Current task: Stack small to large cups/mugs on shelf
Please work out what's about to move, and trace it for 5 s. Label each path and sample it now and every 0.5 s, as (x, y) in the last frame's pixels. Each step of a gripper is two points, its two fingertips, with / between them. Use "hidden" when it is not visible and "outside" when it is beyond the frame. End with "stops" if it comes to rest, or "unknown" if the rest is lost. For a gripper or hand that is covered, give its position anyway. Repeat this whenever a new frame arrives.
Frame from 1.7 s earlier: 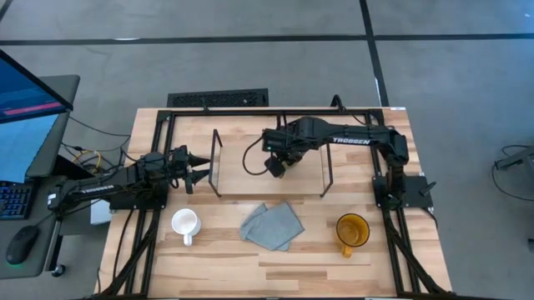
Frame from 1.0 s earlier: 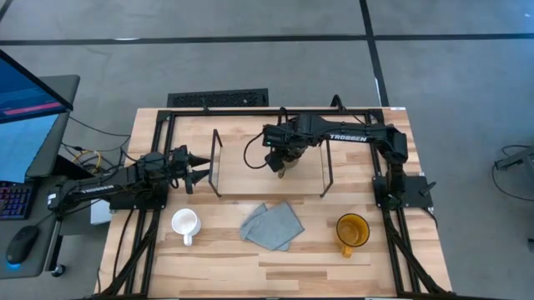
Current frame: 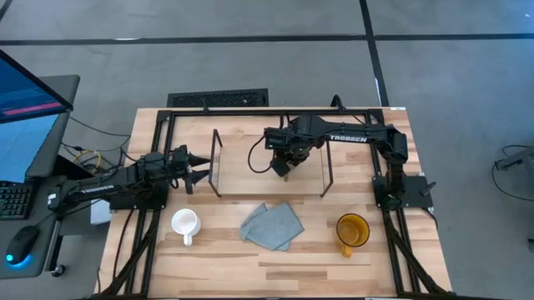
robot's right gripper: (294, 161)/(294, 161) (298, 163)/(298, 163) (301, 165)/(301, 165) (304, 164)/(304, 164) (298, 159)/(300, 158) (290, 128)/(292, 127) (329, 113)/(331, 111) (353, 116)/(354, 113) (361, 144)/(362, 142) (354, 178)/(355, 176) (358, 196)/(358, 194)

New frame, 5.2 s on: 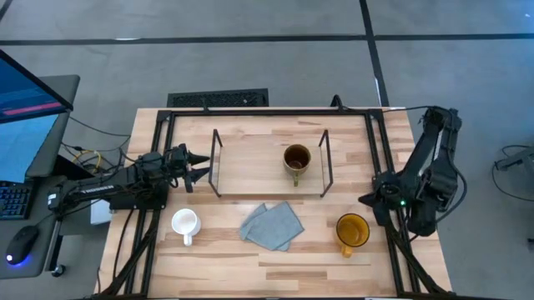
amber glass mug: (351, 232) (351, 232) (351, 232) (351, 232) (351, 232) (351, 232) (351, 232) (351, 232) (349, 232) (340, 227) (340, 229)
robot's right gripper: (359, 201)/(359, 199) (362, 207)/(364, 204) (362, 218)/(368, 209) (359, 214)/(365, 205) (356, 219)/(362, 208) (353, 220)/(360, 209) (350, 223)/(359, 212) (347, 223)/(356, 212) (347, 219)/(351, 213) (347, 217)/(348, 216) (346, 218)/(347, 217)

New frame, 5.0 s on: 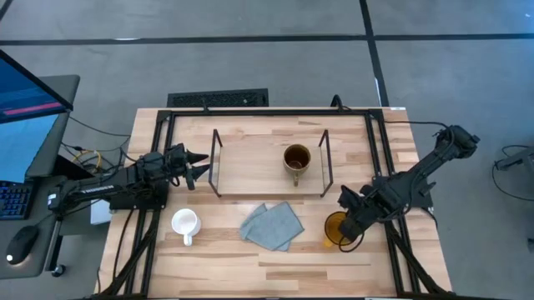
amber glass mug: (340, 229) (331, 223) (315, 205) (297, 166) (279, 149) (270, 153) (266, 163) stops
robot's right gripper: (346, 218)/(347, 217) (336, 211)/(336, 210) (320, 191)/(321, 189) (308, 149)/(309, 147) (285, 135)/(286, 133) (273, 139)/(273, 137) (265, 149)/(265, 148) (262, 152)/(262, 151) (264, 154)/(264, 153) (265, 149)/(265, 148) (264, 151)/(264, 148)

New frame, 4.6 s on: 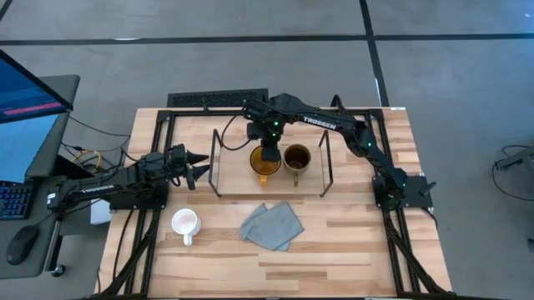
robot's right gripper: (265, 149)/(265, 147) (264, 152)/(264, 148) (261, 151)/(261, 147) (261, 151)/(261, 147) (261, 153)/(261, 145) (261, 154)/(261, 146) (263, 149)/(262, 141) (260, 123)/(262, 113) (288, 122)/(289, 111) (313, 149)/(313, 136) (327, 163)/(327, 154)

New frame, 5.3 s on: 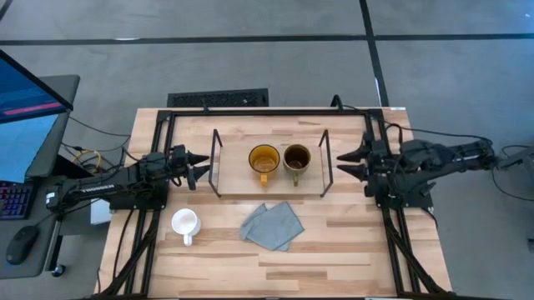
robot's left gripper: (210, 157)/(213, 165) (210, 157)/(213, 165) (210, 158)/(213, 165) (200, 142)/(204, 152) (181, 142)/(183, 153) (183, 169)/(178, 180) (183, 184)/(180, 192) (182, 199)/(181, 203) (184, 200)/(184, 203) (183, 201)/(182, 209) (182, 208)/(181, 219)
robot's right gripper: (337, 167)/(337, 158) (342, 168)/(341, 159) (338, 167)/(338, 160) (338, 165)/(339, 157) (338, 165)/(339, 157) (338, 165)/(339, 157) (338, 162)/(339, 155) (338, 157)/(341, 150) stops

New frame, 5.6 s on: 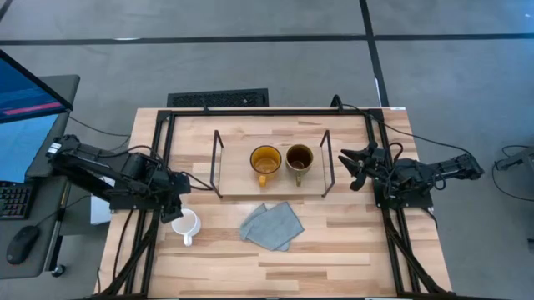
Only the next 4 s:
white mug: (186, 224) (186, 224) (186, 224) (186, 224) (187, 224) (189, 223) (195, 221) (201, 197) (206, 167)
robot's left gripper: (182, 205)/(183, 216) (181, 206)/(184, 216) (181, 204)/(183, 215) (182, 203)/(184, 215) (185, 206)/(186, 214) (189, 210)/(189, 210) (192, 210)/(192, 210) (195, 185)/(195, 185) (201, 154)/(201, 154)

